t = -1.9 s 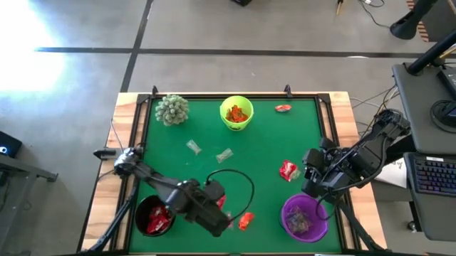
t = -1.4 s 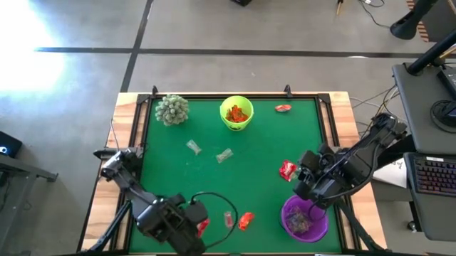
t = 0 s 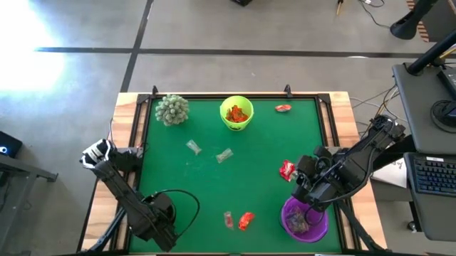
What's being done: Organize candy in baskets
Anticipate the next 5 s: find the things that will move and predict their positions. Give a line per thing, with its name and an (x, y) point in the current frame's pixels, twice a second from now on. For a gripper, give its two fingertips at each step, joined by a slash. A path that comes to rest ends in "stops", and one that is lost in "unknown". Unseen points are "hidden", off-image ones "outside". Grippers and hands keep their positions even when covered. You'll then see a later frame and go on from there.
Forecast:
robot's left gripper: (147, 214)/(149, 216) (146, 212)/(152, 218) (153, 199)/(160, 205) (160, 192)/(166, 199) (162, 195)/(168, 202) (165, 188)/(171, 194) (174, 164)/(180, 170) (176, 139)/(183, 143) (171, 127)/(178, 132) stops
robot's right gripper: (293, 174)/(297, 167) (294, 174)/(297, 167) (292, 171)/(296, 164) (289, 166)/(293, 160) (288, 167)/(294, 162) (287, 157)/(295, 153) (284, 154)/(292, 150) (285, 162)/(292, 158) (285, 167)/(292, 165) (284, 169)/(292, 167) (289, 169)/(289, 169)

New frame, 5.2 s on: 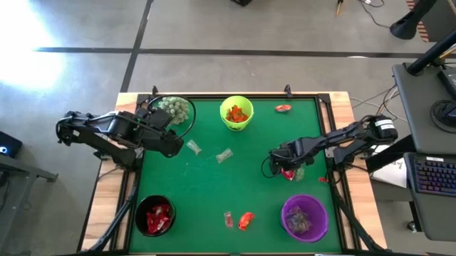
red candy packet: (288, 171) (283, 160) (250, 139) (236, 131) (220, 128) (203, 127) (203, 126) (202, 128) (200, 131) (186, 165) (164, 198)
robot's left gripper: (169, 124)/(175, 129) (169, 127)/(176, 133) (181, 131)/(187, 135) (191, 132)/(198, 136) (201, 133)/(207, 139) (199, 131)/(205, 138) (200, 130)/(203, 133) (202, 131)/(202, 131) (201, 132)/(201, 132) (183, 165)/(183, 166) (154, 201)/(154, 201)
robot's right gripper: (287, 167)/(288, 167) (279, 155)/(279, 154) (253, 140)/(253, 140) (239, 128)/(239, 128) (215, 120)/(215, 120) (201, 127)/(201, 127) (200, 128)/(201, 128) (199, 129)/(199, 129) (197, 134)/(201, 130) (219, 135)/(223, 130) (230, 134)/(234, 129)

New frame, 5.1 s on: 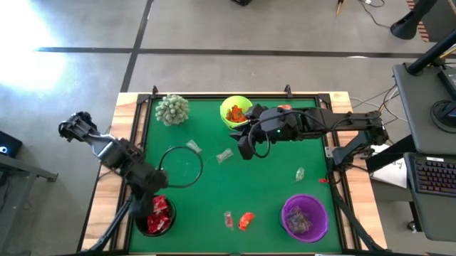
red candy packet: (159, 204) (161, 214) (163, 221) (162, 215) (161, 211) stops
robot's left gripper: (150, 205)/(150, 205) (143, 215)/(143, 216) (150, 212)/(149, 219) (166, 179)/(167, 186) (169, 171)/(171, 177) stops
robot's right gripper: (231, 135)/(235, 129) (231, 136)/(235, 130) (232, 142)/(236, 136) (237, 149)/(239, 141) (226, 151)/(225, 144) (226, 160)/(223, 154) (221, 156)/(219, 151) (223, 158)/(221, 152) (224, 158)/(223, 156) (230, 157)/(230, 157) (237, 170)/(237, 170)

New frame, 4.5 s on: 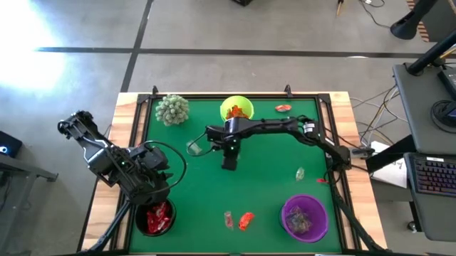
robot's left gripper: (170, 168)/(173, 174) (171, 170)/(173, 176) (171, 171)/(174, 177) (172, 171)/(174, 177) (171, 171)/(174, 177) (171, 171)/(175, 176) (171, 171)/(174, 176) (170, 170)/(173, 175) (170, 170)/(173, 176) (167, 175)/(170, 181) (168, 176)/(170, 183)
robot's right gripper: (230, 157)/(230, 157) (237, 170)/(237, 170) (250, 181)/(250, 181) (267, 192)/(267, 191) (274, 200)/(274, 199) (285, 195)/(285, 195) (296, 207)/(296, 207) (305, 218)/(305, 217) (305, 221)/(307, 214) (299, 221)/(301, 213) (268, 205)/(270, 197)

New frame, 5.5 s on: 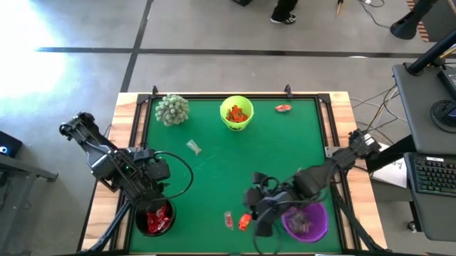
orange-wrapped candy: (246, 220) (246, 220) (246, 220) (246, 220) (246, 220) (245, 221) (241, 209) (233, 180) (230, 146) (235, 110) (241, 97)
robot's left gripper: (168, 177)/(169, 184) (166, 176)/(168, 182) (167, 174)/(169, 181) (168, 172)/(171, 178) (169, 173)/(172, 179) (169, 173)/(172, 179) (169, 173)/(172, 179) (170, 175)/(174, 180) (176, 171)/(178, 177) (180, 157)/(184, 162) (181, 140)/(185, 145)
robot's right gripper: (244, 212)/(243, 205) (240, 213)/(239, 207) (250, 220)/(247, 210) (248, 220)/(243, 213) (249, 221)/(245, 215) (252, 220)/(247, 215) (251, 215)/(251, 215) (239, 192)/(239, 192) (237, 147)/(237, 147) (243, 113)/(243, 113) (246, 101)/(247, 99)

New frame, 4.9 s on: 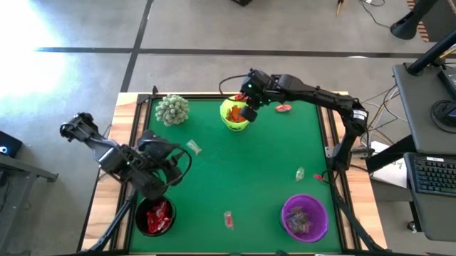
orange-wrapped candy: (241, 97) hidden (237, 112) stops
clear-wrapped candy: (194, 147) (194, 147) (194, 147) (194, 147) (194, 147) (194, 147) (194, 147) (194, 147) (195, 146) (200, 144) (207, 141)
robot's left gripper: (181, 146)/(185, 151) (180, 119)/(185, 124) (176, 112)/(184, 117) (182, 111)/(187, 119) (189, 124)/(191, 132) (194, 135)/(193, 143) (195, 141)/(193, 148) (196, 145)/(194, 152) (192, 148)/(192, 149) (200, 149)/(200, 149) (210, 139)/(210, 139)
robot's right gripper: (248, 102)/(249, 100) (244, 103)/(245, 102) (244, 96)/(245, 95) (251, 90)/(251, 88) (256, 92)/(256, 90) (256, 92)/(257, 90) (256, 92)/(257, 91) (258, 94)/(259, 92) (262, 96)/(263, 94) (256, 113)/(256, 111) (246, 130)/(246, 129)

